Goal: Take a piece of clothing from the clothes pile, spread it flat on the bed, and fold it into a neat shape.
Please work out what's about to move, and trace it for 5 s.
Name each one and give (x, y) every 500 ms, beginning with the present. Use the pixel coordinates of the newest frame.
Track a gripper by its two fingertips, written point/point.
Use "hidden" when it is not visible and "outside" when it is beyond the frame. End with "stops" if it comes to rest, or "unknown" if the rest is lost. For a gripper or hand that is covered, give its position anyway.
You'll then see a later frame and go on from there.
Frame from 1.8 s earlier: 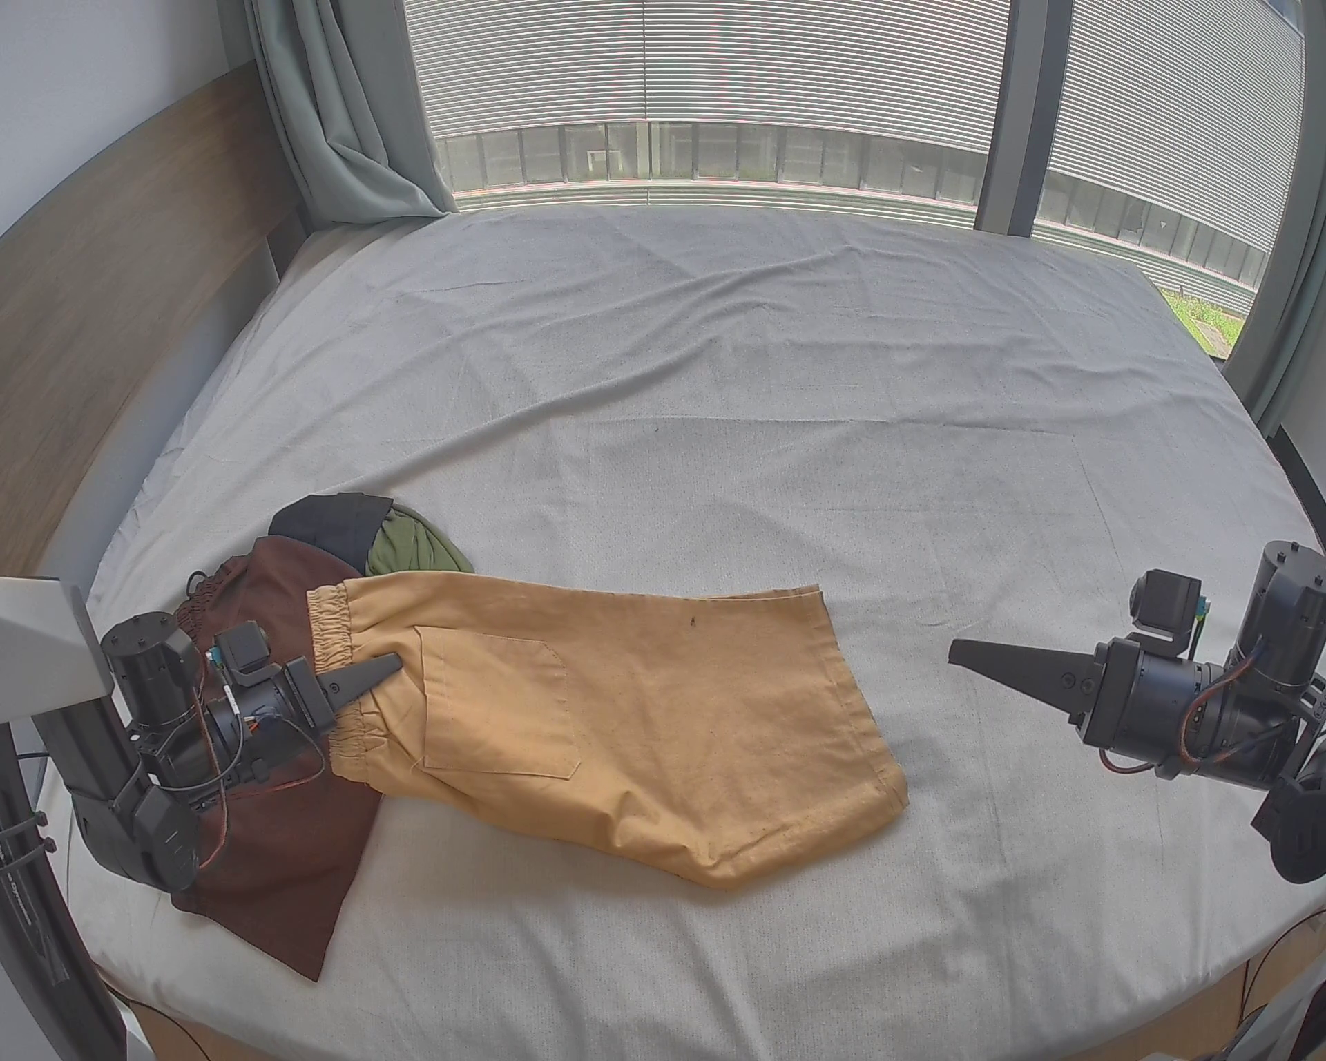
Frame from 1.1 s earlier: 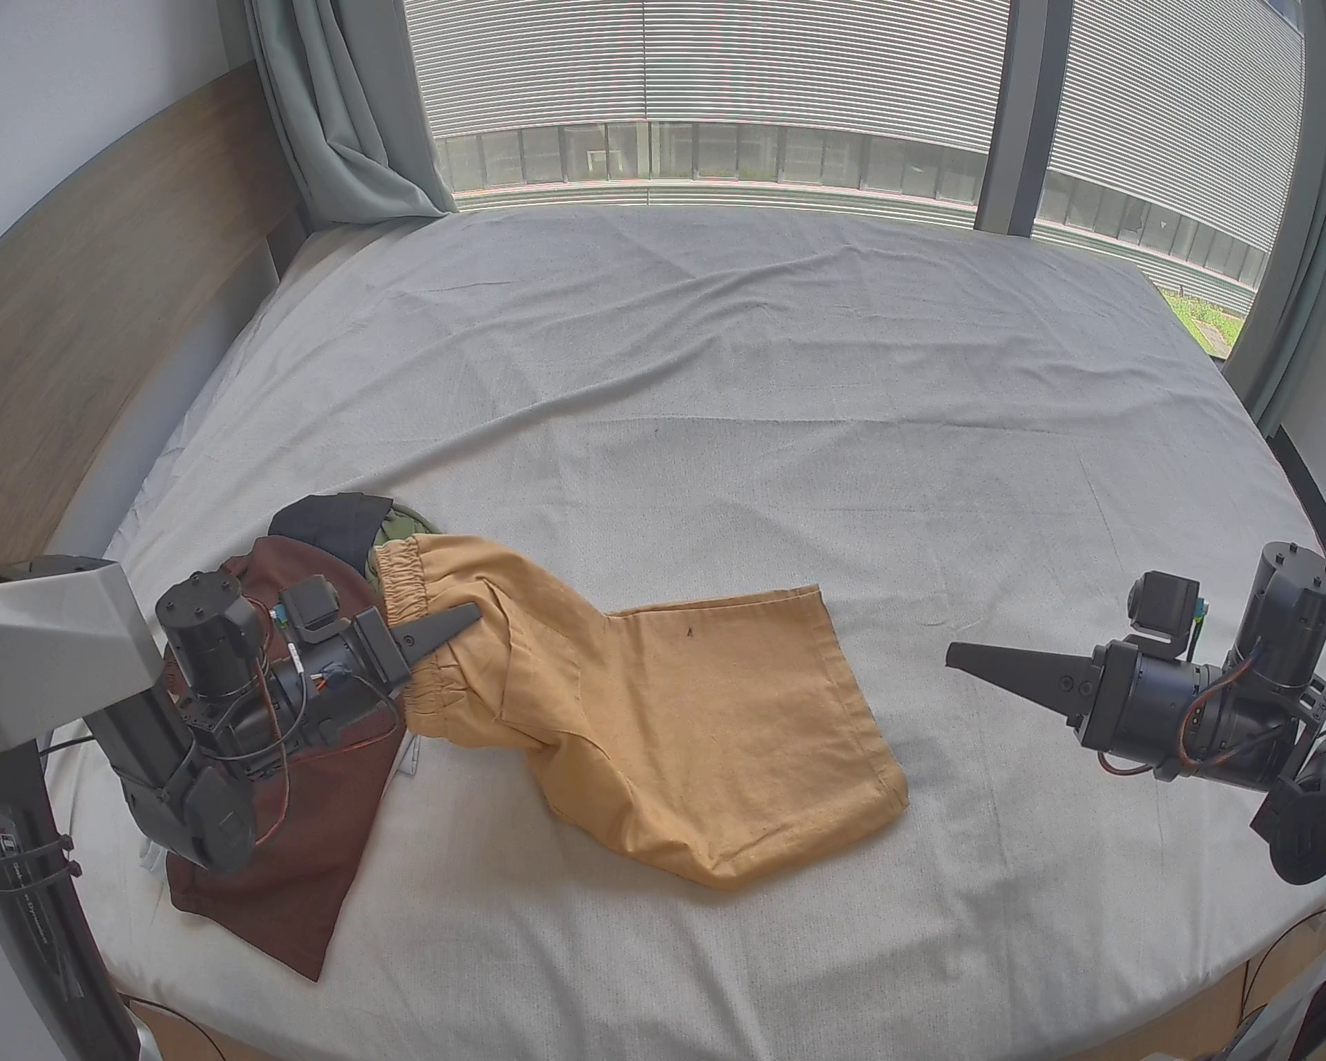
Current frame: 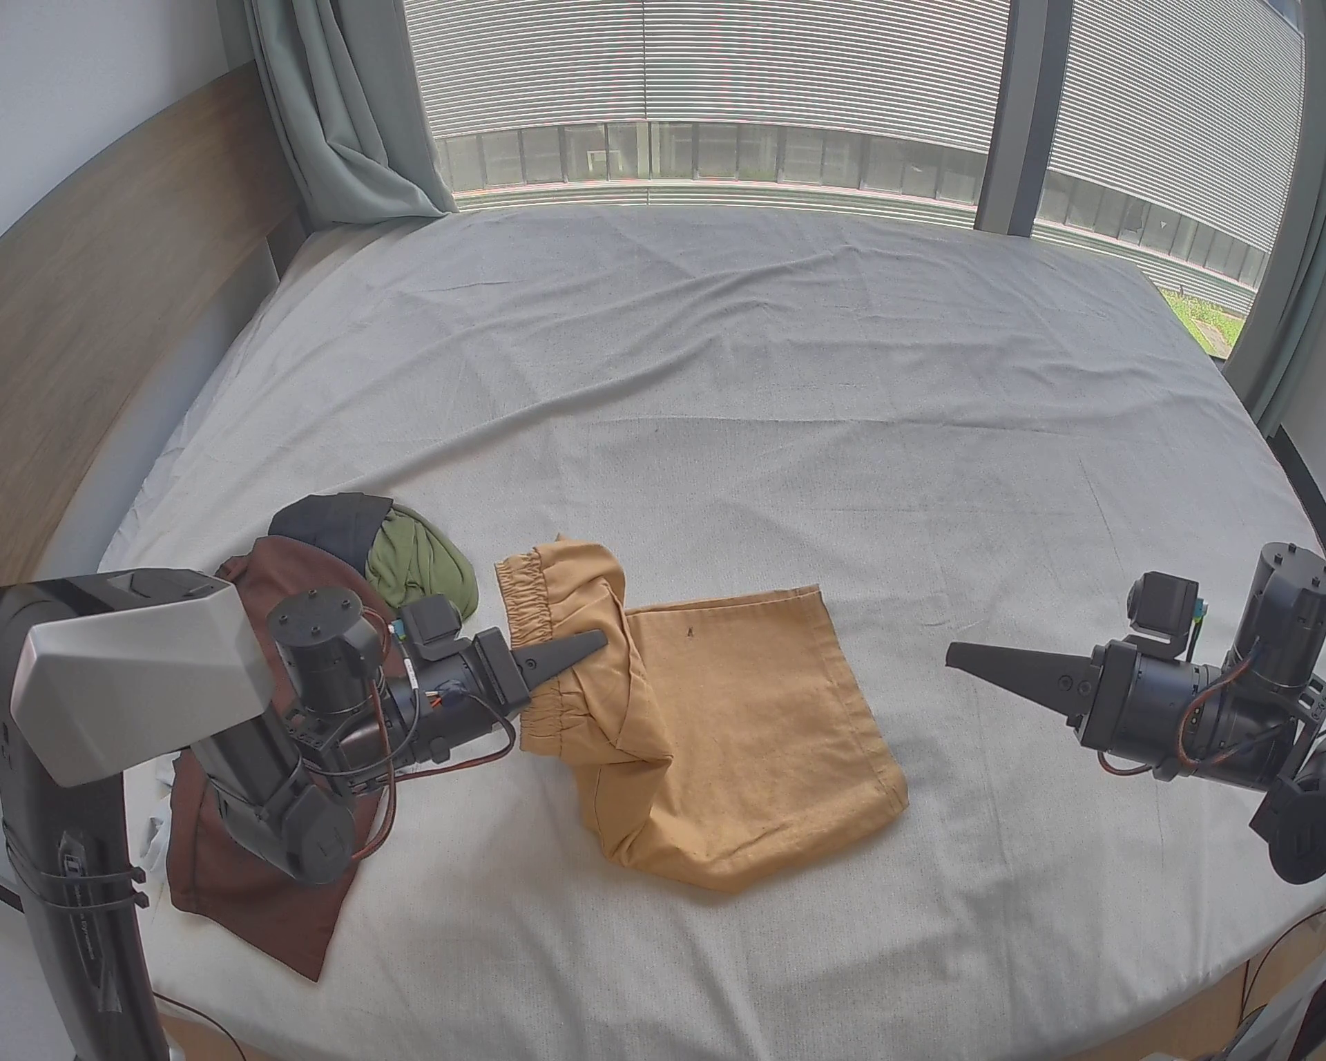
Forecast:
tan shorts: (709, 717) (721, 720) (733, 724) (744, 730) (750, 735) (750, 737) (752, 740) (762, 738) stops
robot's left gripper: (597, 646)/(602, 641) (655, 639)/(659, 633) (700, 657)/(704, 650) (755, 683)/(760, 676) (766, 706)/(771, 699) (752, 720)/(793, 667) (735, 743)/(785, 704) (710, 727)/(758, 689) (598, 688)/(655, 676) (444, 680)/(496, 691) (439, 690)/(493, 705)
robot's right gripper: (952, 650)/(974, 658) (952, 648)/(975, 657) (959, 637)/(982, 648) (968, 618)/(990, 630) (965, 623)/(988, 636) (964, 625)/(987, 637) (953, 638)/(979, 650) (938, 659)/(969, 666) (875, 700)/(918, 704) (835, 747)/(883, 755) (830, 778)/(881, 788)

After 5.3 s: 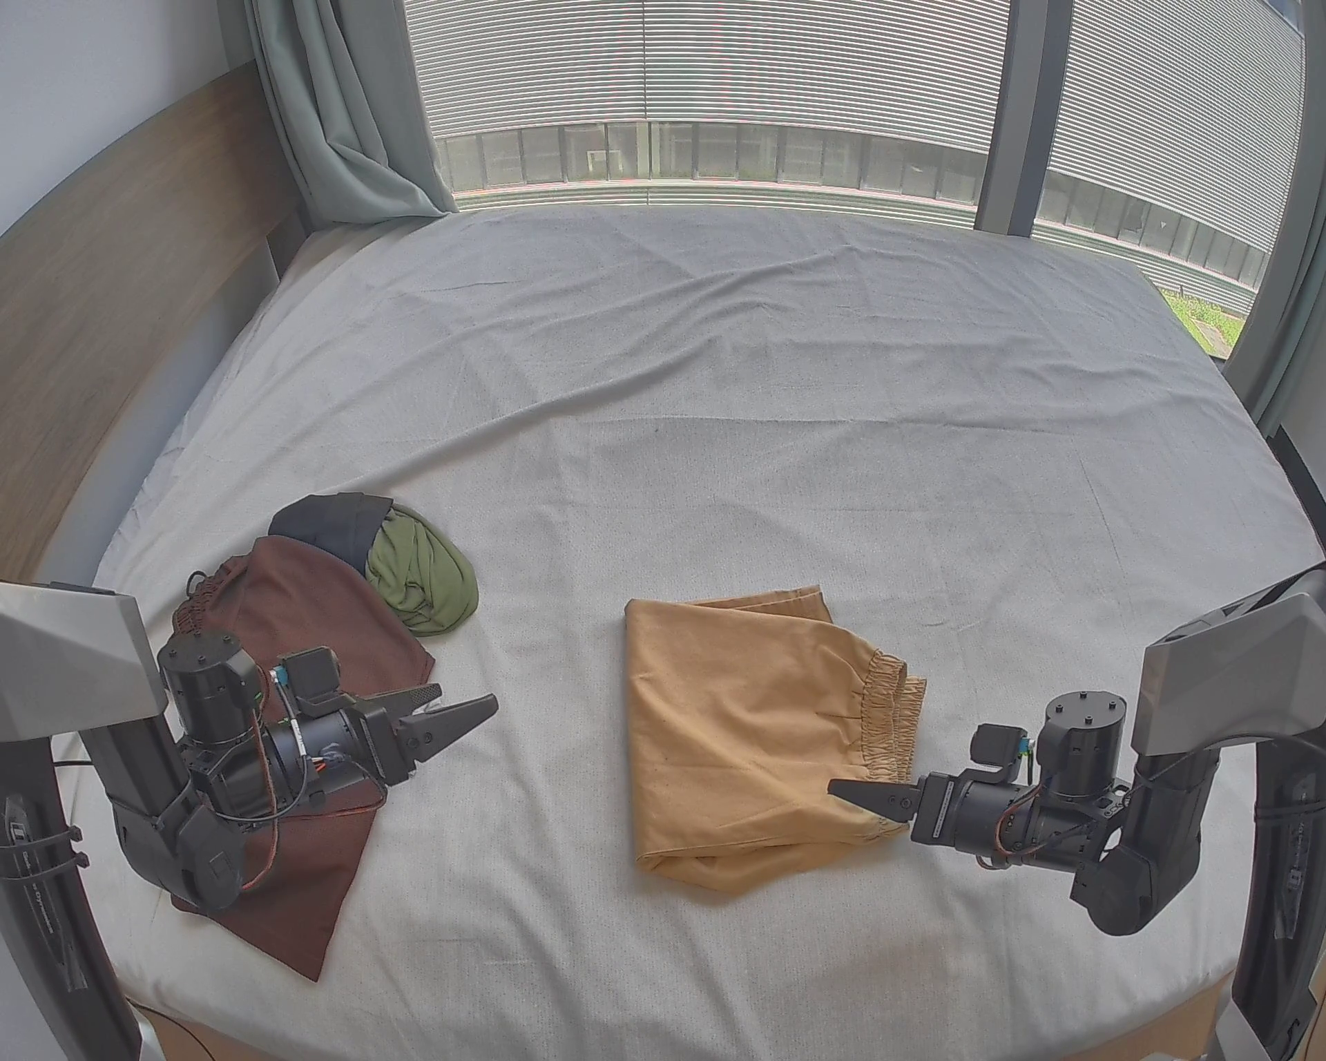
tan shorts: (767, 738) (767, 738) (767, 738) (765, 737) (760, 735) (757, 729) (754, 722) (756, 698) (763, 652) (762, 599) (746, 539)
robot's right gripper: (833, 782)/(885, 792) (879, 749)/(928, 760) (863, 782)/(914, 793) (824, 784)/(874, 808) (798, 759)/(849, 788) (819, 776)/(832, 783) (819, 708)/(830, 716) (816, 671)/(825, 679) (815, 595)/(823, 604) (809, 536)/(817, 546) (789, 454)/(796, 466)

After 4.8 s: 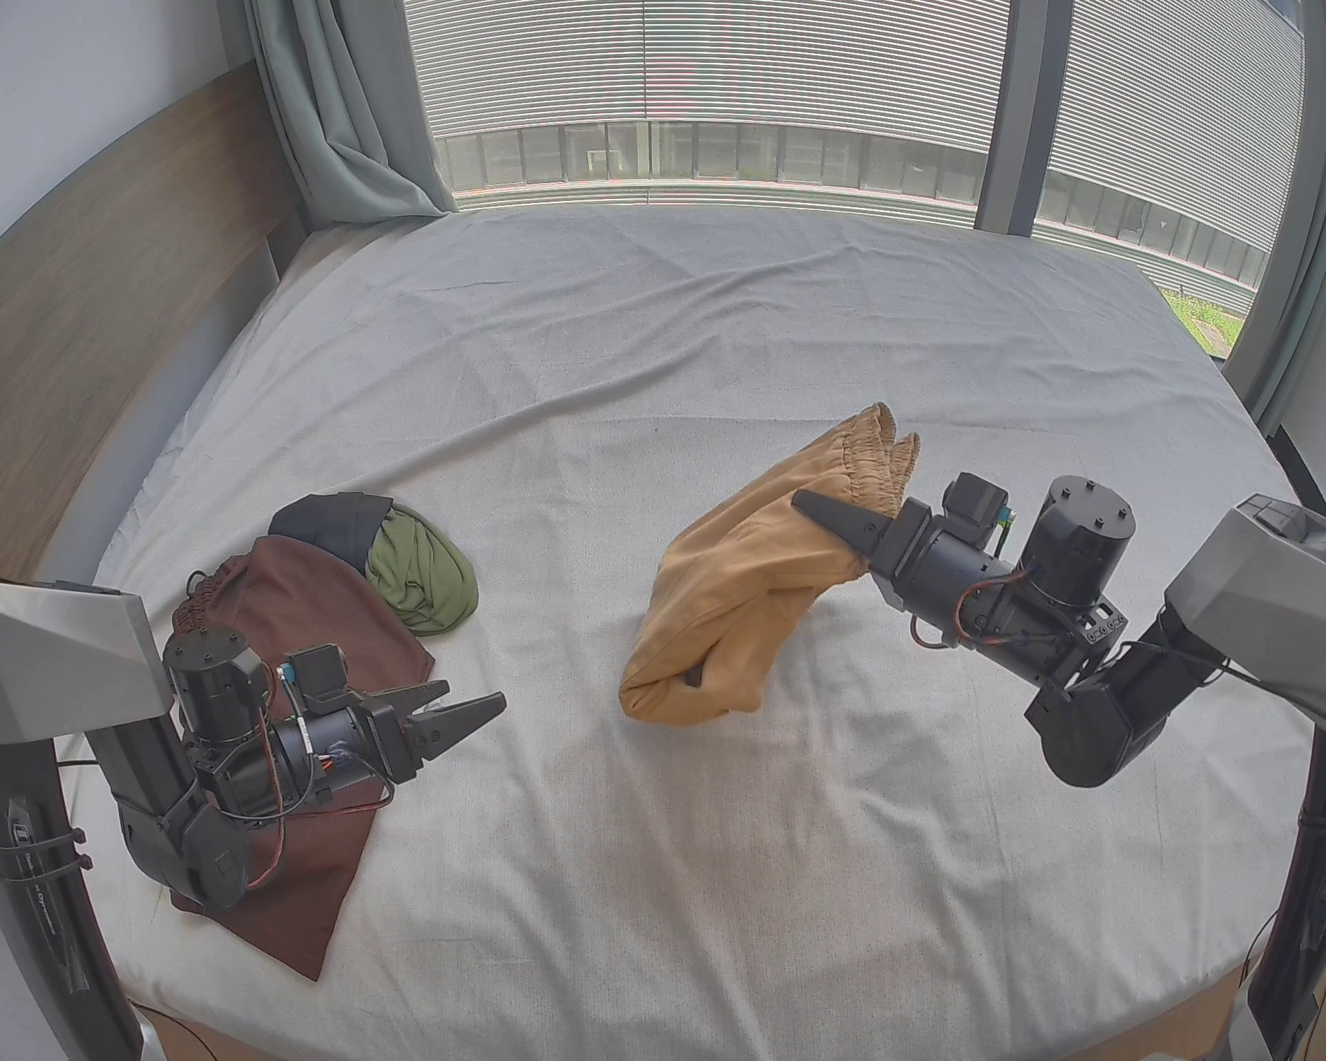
tan shorts: (756, 568) (731, 495) (727, 519) (724, 534) (723, 544) (721, 553) (734, 567) (739, 570) stops
robot's right gripper: (798, 493)/(806, 504) (778, 417)/(784, 429) (765, 463)/(771, 474) (773, 428)/(778, 440) (768, 379)/(772, 391) (766, 494)/(770, 504) (791, 561)/(796, 571) (801, 556)/(808, 571) (797, 596)/(822, 630) (794, 649)/(826, 677) (783, 504)/(804, 539)

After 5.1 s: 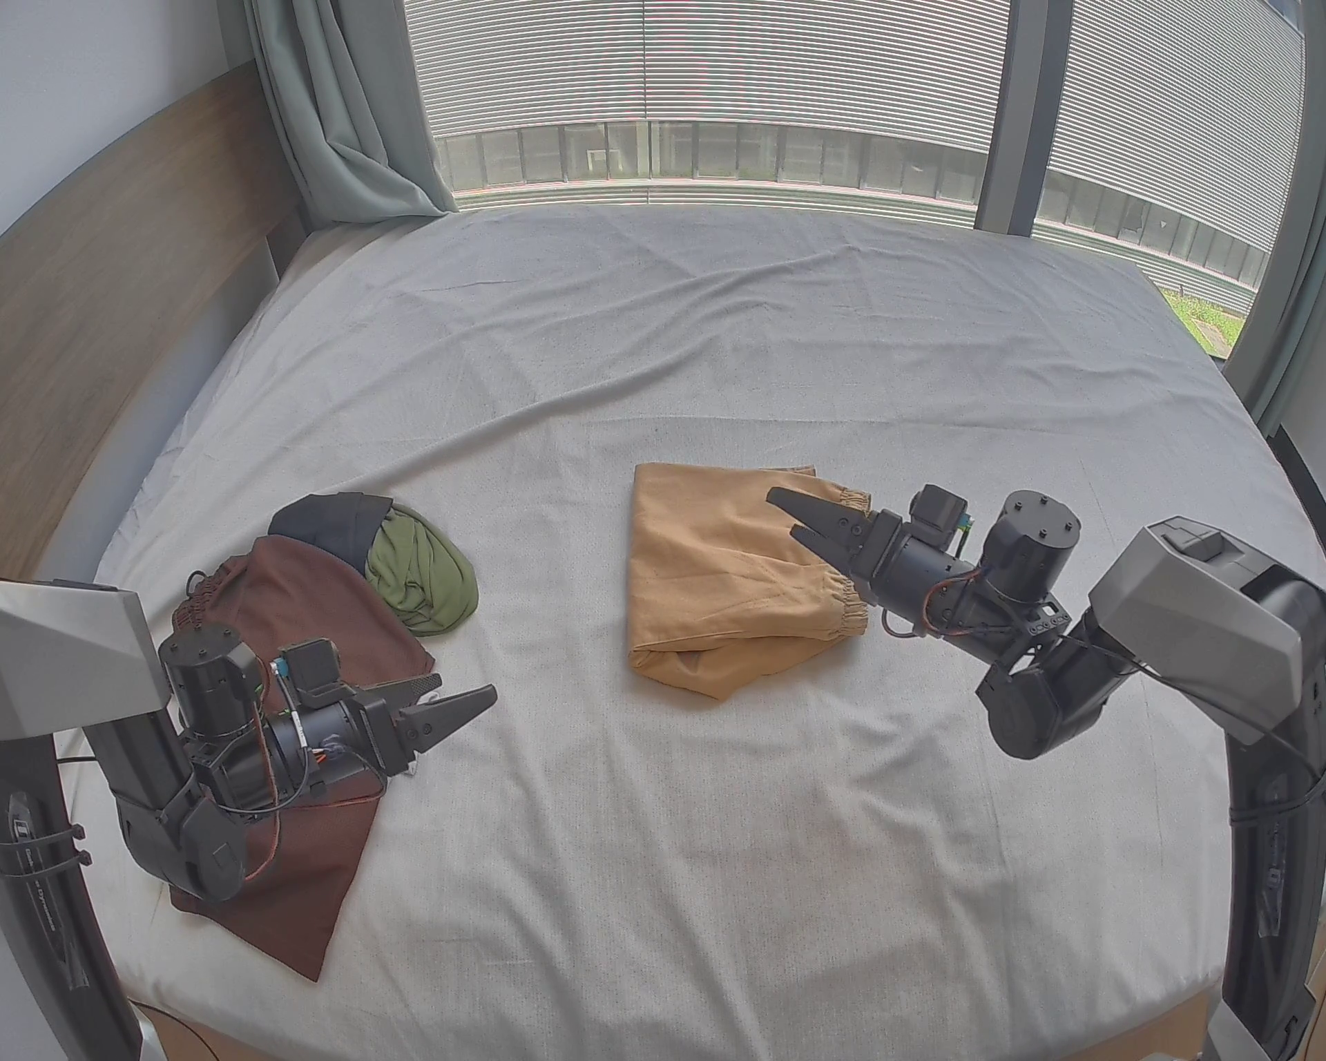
robot's left gripper: (440, 681)/(493, 697) (437, 679)/(490, 694) (436, 678)/(489, 692) (435, 640)/(487, 665) (468, 676)/(520, 756) (447, 717)/(499, 838) (402, 733)/(445, 908) (287, 837)/(321, 1040) (170, 937)/outside (130, 924)/outside (112, 907)/(205, 1008)
robot's right gripper: (773, 492)/(795, 527) (777, 547)/(804, 578) (794, 571)/(822, 600) (877, 494)/(906, 516) (940, 615)/(984, 578) (1041, 618)/(1081, 566) (1200, 577)/(1236, 527) (1286, 681)/(1318, 606) (1290, 965)/(1297, 831) (1244, 909)/(1317, 817) (1255, 885)/outside

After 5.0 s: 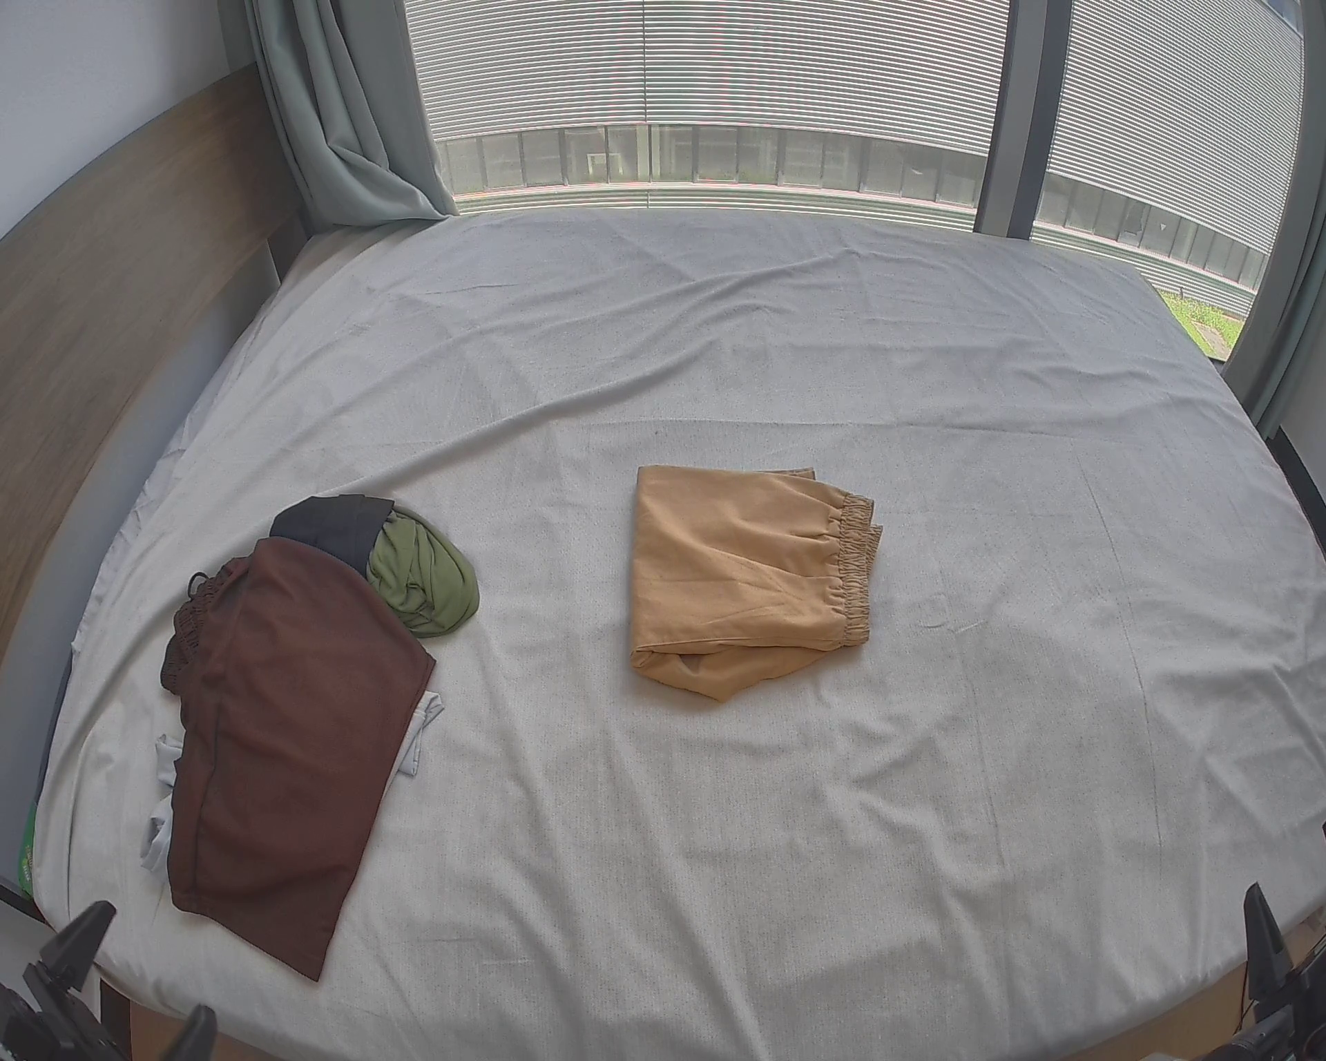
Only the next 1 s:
robot's left gripper: (112, 907)/(205, 1008) (55, 889)/(146, 935) (55, 889)/(146, 934)
robot's right gripper: (1255, 885)/outside (1250, 890)/outside (1276, 861)/outside

